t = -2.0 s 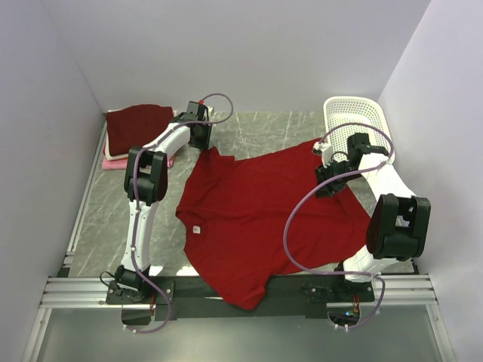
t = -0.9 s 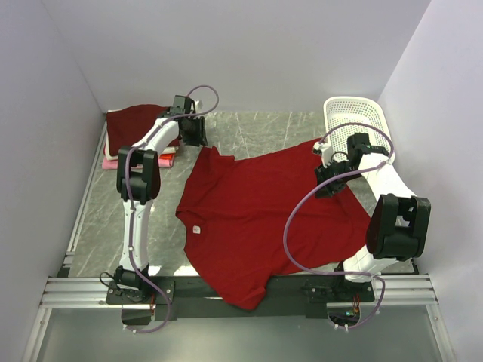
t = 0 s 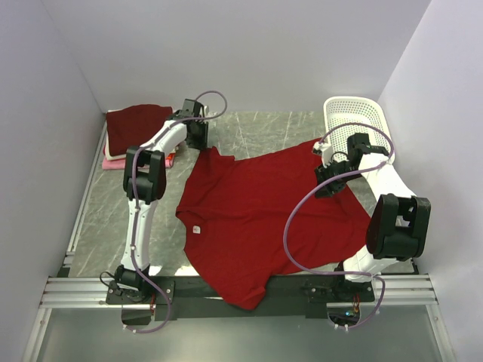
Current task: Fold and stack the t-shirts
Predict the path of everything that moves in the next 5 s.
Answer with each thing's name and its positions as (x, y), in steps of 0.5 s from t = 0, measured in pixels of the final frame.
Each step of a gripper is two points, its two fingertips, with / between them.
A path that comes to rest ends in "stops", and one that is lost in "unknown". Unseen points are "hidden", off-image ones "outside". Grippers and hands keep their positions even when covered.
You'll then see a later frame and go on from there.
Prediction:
red t-shirt: (264, 213) (264, 213) (263, 213) (260, 213) (255, 213) stops
robot's left gripper: (202, 149)/(208, 149) (205, 148)/(205, 148) (188, 160)/(188, 160) (170, 155)/(170, 155) (152, 154)/(152, 154) (156, 154)/(156, 154) stops
robot's right gripper: (314, 196)/(320, 191) (314, 196)/(320, 192) (309, 192)/(314, 187) (298, 167)/(303, 162) (290, 147)/(297, 144) (287, 130)/(295, 128) (287, 132)/(295, 128) (281, 136)/(289, 132) (280, 137)/(285, 133) (282, 147)/(285, 145) (282, 155)/(288, 152)

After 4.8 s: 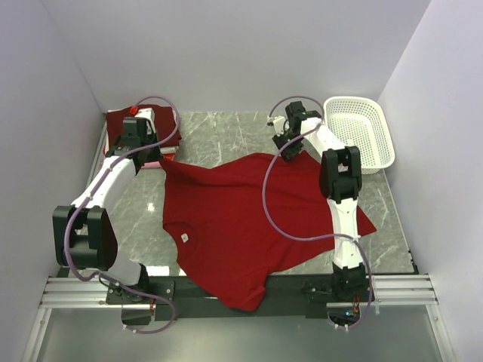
red t-shirt: (253, 216) (254, 214) (254, 213) (254, 213) (254, 213) (254, 213) (254, 213) (249, 198) (237, 168) (222, 142) (249, 199)
robot's left gripper: (159, 154)/(159, 154) (159, 153)/(159, 153) (159, 153)/(159, 153) (159, 153)/(159, 153) (159, 153)/(159, 153) (159, 153)/(159, 153) (159, 153)/(159, 153) (152, 144)/(152, 144) (117, 100)/(117, 100) (17, 89)/(17, 89) (41, 98)/(41, 98)
robot's right gripper: (284, 162)/(287, 159) (283, 138)/(291, 134) (292, 136)/(300, 133) (292, 134)/(301, 133) (289, 138)/(297, 136) (290, 139)/(292, 138) (292, 138)/(292, 138) (297, 103)/(297, 102) (322, 76)/(322, 76) (400, 60)/(401, 59) (406, 58)/(407, 57)

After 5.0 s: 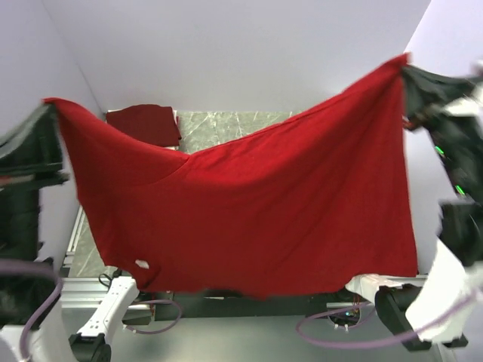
red t-shirt: (251, 203) (240, 224) (230, 210) (228, 209) (229, 210) (230, 213) (231, 216) (233, 219) stops
robot's left gripper: (51, 99)/(51, 99) (139, 141)/(139, 141) (134, 136)/(134, 136) (141, 132)/(141, 132) (138, 138)/(138, 138) (141, 153)/(141, 153) (147, 167)/(147, 167) (152, 178)/(152, 178) (159, 189)/(159, 189) (166, 199)/(166, 199) (171, 218)/(178, 212)
robot's right gripper: (397, 58)/(398, 58) (301, 120)/(301, 120) (285, 126)/(285, 126) (285, 123)/(286, 123) (292, 128)/(292, 128) (294, 134)/(294, 134) (297, 142)/(297, 142) (299, 148)/(299, 148) (305, 156)/(315, 152) stops

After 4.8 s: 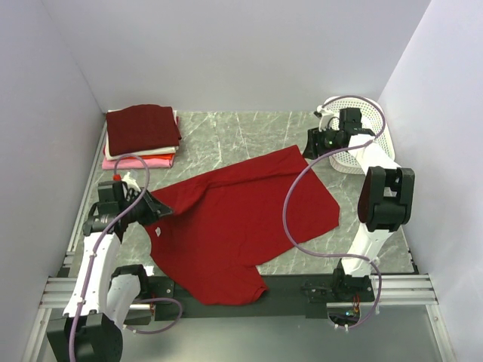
robot's left gripper: (171, 212)/(173, 210) (170, 197)/(180, 190) (175, 188)/(186, 184) (179, 192)/(188, 190) (187, 194)/(187, 194) (193, 199)/(193, 199) (214, 222)/(221, 221) (179, 199)/(195, 193) (146, 200)/(156, 188) (140, 206)/(148, 193) (138, 209)/(144, 195)
robot's right gripper: (303, 156)/(313, 152) (302, 156)/(312, 153) (301, 158)/(310, 155) (300, 159)/(310, 155) (300, 159)/(309, 156) (300, 159)/(309, 156) (302, 160)/(311, 157) (303, 156)/(312, 153) (294, 147)/(302, 145) (292, 149)/(300, 146) (293, 151)/(297, 150)

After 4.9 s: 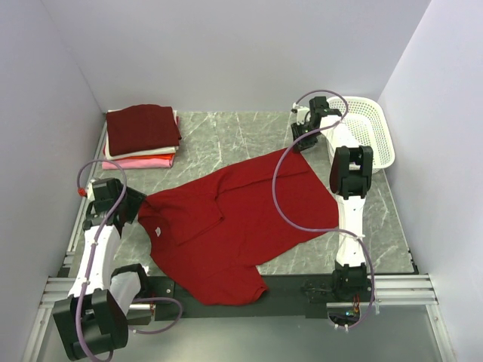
red t-shirt: (235, 221) (235, 221) (235, 221) (236, 219) (237, 217) (237, 216) (237, 216) (237, 215) (238, 213) stops
robot's left gripper: (138, 209)/(144, 195) (139, 208)/(145, 194) (148, 208)/(151, 200) (149, 202)/(149, 202) (147, 200)/(147, 200) (149, 200)/(149, 200) (149, 199)/(149, 199) (147, 194)/(147, 194) (146, 191)/(146, 191) (141, 188)/(147, 176) (146, 177)/(160, 166)
robot's right gripper: (293, 151)/(297, 150) (295, 151)/(296, 150) (294, 150)/(295, 150) (294, 148)/(294, 148) (292, 140)/(295, 140) (291, 138)/(295, 137) (292, 143)/(292, 143) (293, 136)/(293, 136) (295, 130)/(295, 130) (295, 131)/(304, 128) (274, 191)/(274, 179)

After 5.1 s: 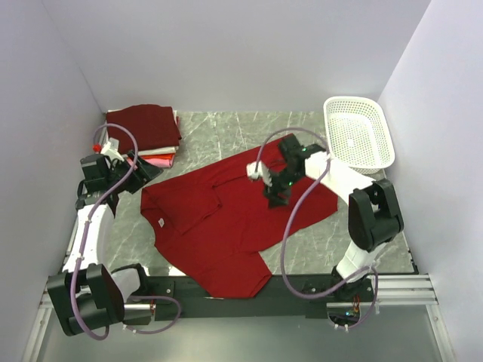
robot's left gripper: (151, 179)/(162, 170) (169, 181)/(183, 180) (166, 186)/(183, 182) (164, 189)/(182, 185) (162, 187)/(181, 184) (185, 190)/(198, 188) (195, 209)/(203, 208) (194, 212)/(200, 212) (197, 212)/(197, 212) (199, 207)/(199, 207) (197, 216)/(198, 215)
robot's right gripper: (269, 208)/(267, 195) (263, 239)/(255, 226) (257, 293)/(243, 283) (250, 291)/(248, 290) (223, 224)/(221, 217) (249, 196)/(251, 181) (262, 194)/(263, 180) (262, 194)/(263, 180) (263, 194)/(263, 180) (264, 194)/(265, 180) (271, 204)/(272, 189)

